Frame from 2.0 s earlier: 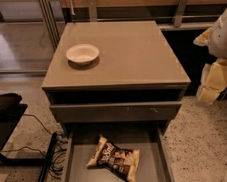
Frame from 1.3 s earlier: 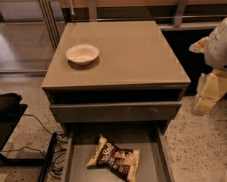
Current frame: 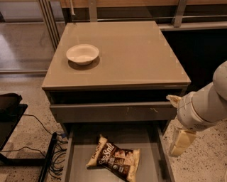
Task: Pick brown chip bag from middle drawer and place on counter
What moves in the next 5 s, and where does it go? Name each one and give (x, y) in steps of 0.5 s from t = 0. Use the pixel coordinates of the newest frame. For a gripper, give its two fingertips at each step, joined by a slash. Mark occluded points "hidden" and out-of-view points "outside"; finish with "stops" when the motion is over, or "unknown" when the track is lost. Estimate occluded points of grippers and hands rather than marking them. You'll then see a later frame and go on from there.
robot gripper: (167, 97)/(173, 155) (161, 104)/(166, 159) (156, 114)/(157, 165) (153, 122)/(153, 170) (149, 128)/(151, 175) (143, 131)/(144, 175) (136, 133)/(135, 174) (131, 139)/(130, 179) (129, 142)/(127, 180) (129, 143)/(125, 179) (128, 144)/(123, 178)

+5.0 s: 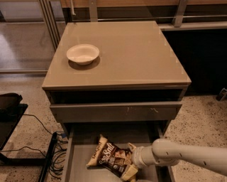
brown chip bag: (116, 159) (114, 159) (112, 158) (112, 158) (112, 157) (114, 156) (119, 154) (125, 145) (130, 134) (134, 125) (135, 121)
robot gripper: (128, 144)/(123, 178) (127, 148)/(121, 174) (125, 152)/(121, 167) (124, 152)/(121, 166) (124, 153)/(120, 165) (127, 152)/(123, 164) (134, 149)/(129, 162) (141, 141)/(136, 154) (149, 129)/(144, 144) (155, 119)/(149, 135) (155, 115)/(150, 131)

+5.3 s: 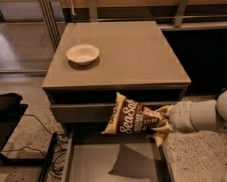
brown chip bag: (135, 118) (140, 101) (146, 80) (145, 80) (142, 70) (142, 50) (139, 38) (137, 39) (136, 41) (136, 42) (135, 44)
robot gripper: (156, 112)/(150, 129) (163, 93)/(157, 112) (171, 71)/(164, 91) (170, 71)/(163, 91) (166, 62)/(159, 81) (164, 44)/(156, 61) (161, 34)/(151, 49) (157, 37)/(147, 49) (156, 39)/(146, 50) (155, 41)/(145, 51) (154, 43)/(144, 53)

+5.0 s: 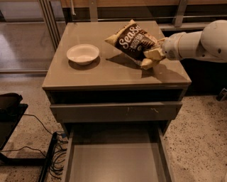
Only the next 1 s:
brown chip bag: (135, 44) (136, 44) (134, 49)
robot gripper: (154, 43)/(144, 53) (158, 39)/(143, 55) (165, 33)/(139, 65)

